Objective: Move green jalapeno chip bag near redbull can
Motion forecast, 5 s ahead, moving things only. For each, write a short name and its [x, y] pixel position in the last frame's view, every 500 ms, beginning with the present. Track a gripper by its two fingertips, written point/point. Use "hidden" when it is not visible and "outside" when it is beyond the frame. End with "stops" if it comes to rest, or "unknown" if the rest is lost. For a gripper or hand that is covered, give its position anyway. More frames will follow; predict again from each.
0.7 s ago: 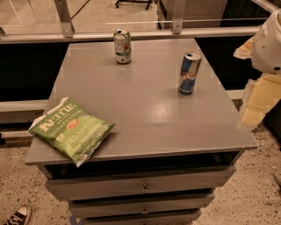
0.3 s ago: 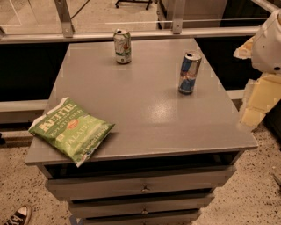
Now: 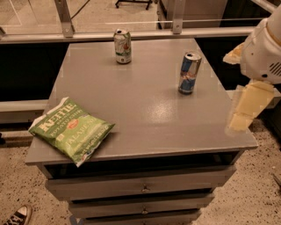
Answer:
green jalapeno chip bag: [72, 131] [72, 131] [72, 131] [72, 131] [72, 131] [72, 131] [71, 128] [69, 124] [74, 118] [90, 114] [124, 111]
robot gripper: [231, 133]/[225, 59] [188, 153]/[188, 82] [163, 164]/[167, 95] [151, 168]/[158, 99] [137, 166]/[149, 99] [109, 161]/[128, 102] [96, 153]/[114, 108] [89, 144]/[103, 115] [92, 133]/[100, 119] [108, 123]/[111, 119] [142, 119]/[145, 115]

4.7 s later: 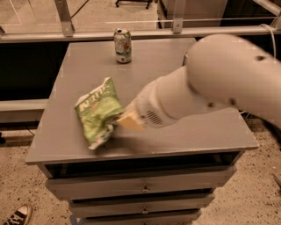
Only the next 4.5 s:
green jalapeno chip bag: [99, 113] [136, 110] [174, 108] [205, 105] [216, 105] [214, 105] [213, 106] stops
blue and silver Red Bull can: [189, 73] [189, 73] [189, 73] [189, 73] [189, 73] [188, 71] [187, 69] stops
robot gripper: [117, 122]/[120, 117] [154, 118]/[157, 113] [191, 115]/[194, 110] [223, 112]/[226, 107] [234, 114]/[237, 109] [232, 119]/[234, 114] [225, 127]/[237, 113] [219, 136]/[250, 104] [225, 132]/[264, 84] [231, 126]/[270, 70]

